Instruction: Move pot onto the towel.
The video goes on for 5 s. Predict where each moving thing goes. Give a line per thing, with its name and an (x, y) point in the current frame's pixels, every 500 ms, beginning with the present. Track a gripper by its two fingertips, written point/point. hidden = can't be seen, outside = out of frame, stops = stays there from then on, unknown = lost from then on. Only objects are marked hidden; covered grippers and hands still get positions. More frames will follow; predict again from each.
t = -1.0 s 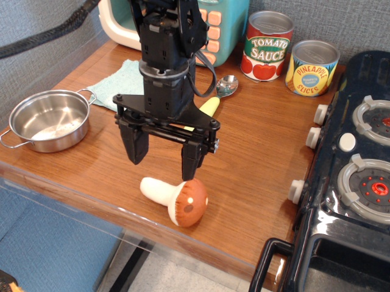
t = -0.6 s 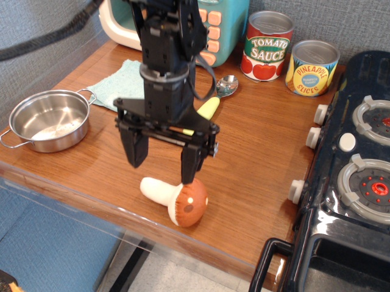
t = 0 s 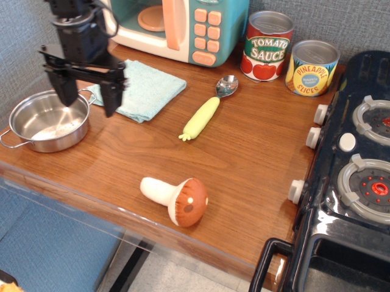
small steel pot: (49, 120) (50, 120) (54, 120) (46, 122) (46, 122) (47, 122) (48, 122) (57, 121) (64, 101) (117, 81) (132, 80)
black robot gripper: (67, 106)/(109, 116) (63, 124)/(98, 137) (76, 131)/(94, 145) (76, 108)/(84, 110) (88, 91)/(96, 92) (66, 118)/(95, 127) (74, 130)/(105, 141) (83, 136)/(96, 141) (96, 113)/(104, 117) (143, 95)/(151, 98) (156, 93)/(165, 96)

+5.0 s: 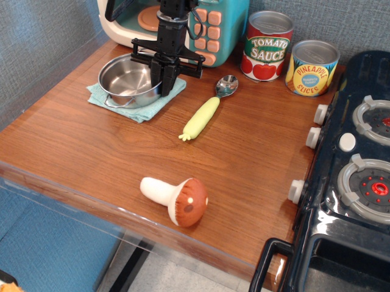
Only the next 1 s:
black robot gripper: (156, 93)/(165, 96) (147, 79)/(172, 85) (131, 72)/(169, 82)

